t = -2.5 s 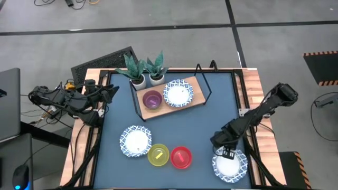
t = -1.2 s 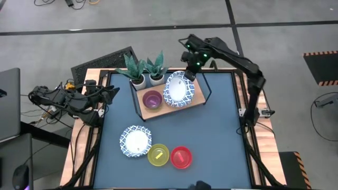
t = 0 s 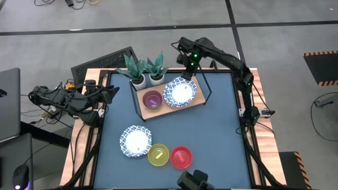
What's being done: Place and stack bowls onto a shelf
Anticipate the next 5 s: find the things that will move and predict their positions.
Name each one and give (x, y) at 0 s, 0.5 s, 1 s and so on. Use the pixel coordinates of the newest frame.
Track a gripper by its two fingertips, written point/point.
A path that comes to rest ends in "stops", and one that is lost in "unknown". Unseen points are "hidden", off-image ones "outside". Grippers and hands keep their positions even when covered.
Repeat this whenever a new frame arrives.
blue patterned plate: (136, 141) (136, 141) (136, 141) (136, 141) (136, 141) (136, 141) (136, 141) (136, 141) (136, 141) (137, 144) (140, 133)
robot's left gripper: (115, 86)/(120, 88) (117, 89)/(121, 91) (117, 89)/(121, 90) (116, 88)/(121, 90) (116, 88)/(120, 89) (117, 89)/(121, 90) (125, 122)/(131, 126) (125, 130)/(131, 137) (125, 131)/(129, 135) (126, 135)/(126, 135) (126, 133)/(126, 133)
robot's right gripper: (184, 79)/(185, 75) (191, 78)/(192, 75) (197, 86)/(197, 85) (196, 83)/(196, 83) (195, 84)/(195, 84) (195, 89)/(195, 89) (197, 85)/(197, 84) (197, 84)/(197, 84) (197, 84)/(197, 84) (197, 84)/(197, 84) (194, 89)/(194, 88)

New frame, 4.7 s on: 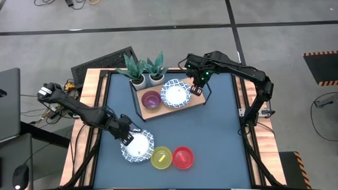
blue patterned plate: (137, 146) (141, 125) (150, 109) (158, 94) (165, 83) (172, 81) (178, 85) (177, 88) (175, 91) (174, 93) (172, 96)
robot's left gripper: (128, 137)/(128, 137) (127, 119)/(127, 119) (133, 85)/(133, 85) (149, 82)/(149, 82) (149, 81)/(149, 81) (147, 82)/(151, 87) (137, 77)/(145, 84) stops
robot's right gripper: (196, 86)/(196, 86) (192, 90)/(192, 90) (188, 77)/(188, 75) (174, 82)/(175, 74) (177, 73)/(177, 72) (182, 69)/(182, 69) (186, 75)/(186, 75) (185, 81)/(185, 81) (183, 84)/(183, 83) (179, 84)/(182, 82) (185, 81)/(187, 79)

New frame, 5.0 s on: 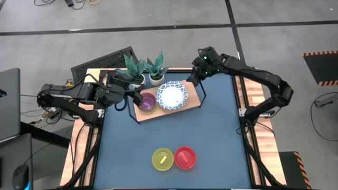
red bowl: (185, 158) (185, 158) (185, 158) (185, 158) (185, 158) (185, 158) (185, 157) (189, 153) (167, 112) (148, 97) (147, 99)
robot's left gripper: (137, 78)/(144, 84) (137, 82)/(144, 88) (136, 82)/(143, 88) (137, 85)/(144, 91) (138, 104)/(142, 111) (127, 109)/(130, 118) (125, 113)/(128, 123) (125, 112)/(128, 122) (124, 110)/(127, 119) (124, 109)/(127, 118) (124, 107)/(127, 116)
robot's right gripper: (185, 81)/(187, 79) (182, 98)/(182, 98) (182, 102)/(182, 101) (185, 109)/(185, 108) (186, 131)/(186, 125) (181, 145)/(181, 139) (185, 151)/(186, 145) (189, 144)/(189, 144) (170, 107)/(170, 106) (151, 90)/(151, 90) (148, 92)/(149, 92)

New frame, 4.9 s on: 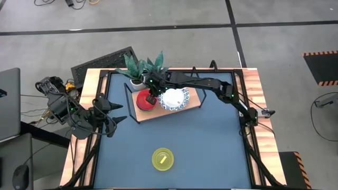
yellow translucent bowl: (163, 159) (163, 159) (163, 159) (163, 159) (163, 159) (162, 158) (157, 136) (149, 102) (147, 97) (146, 101) (146, 102)
robot's left gripper: (124, 107)/(127, 116) (123, 107)/(127, 116) (123, 107)/(127, 116) (122, 107)/(126, 116) (123, 109)/(125, 119) (122, 110)/(125, 120) (122, 110)/(125, 120) (122, 106)/(126, 115) (119, 101)/(124, 109) stops
robot's right gripper: (149, 93)/(149, 93) (148, 92)/(149, 91) (148, 95)/(151, 90) (157, 126)/(159, 120) (161, 146)/(162, 139) (163, 152)/(164, 146) (159, 133)/(159, 133) (152, 91)/(152, 91) (149, 92)/(149, 91) (148, 93)/(149, 92) (147, 91)/(150, 86)

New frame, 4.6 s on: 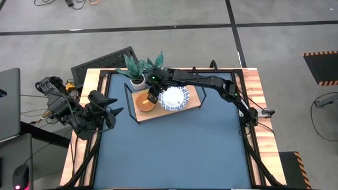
robot's left gripper: (118, 101)/(124, 108) (120, 101)/(125, 109) (123, 98)/(127, 108) (102, 82)/(100, 91) (104, 88)/(100, 96) (113, 101)/(109, 108) (124, 115)/(121, 122) (128, 120)/(125, 127) (123, 127)/(117, 136) (120, 144)/(112, 152) (120, 144)/(112, 152)
robot's right gripper: (148, 93)/(149, 91) (148, 86)/(150, 81) (194, 78)/(193, 69) (224, 95)/(223, 86) (231, 97)/(229, 91) (221, 102)/(220, 97) (213, 107)/(213, 102) stops

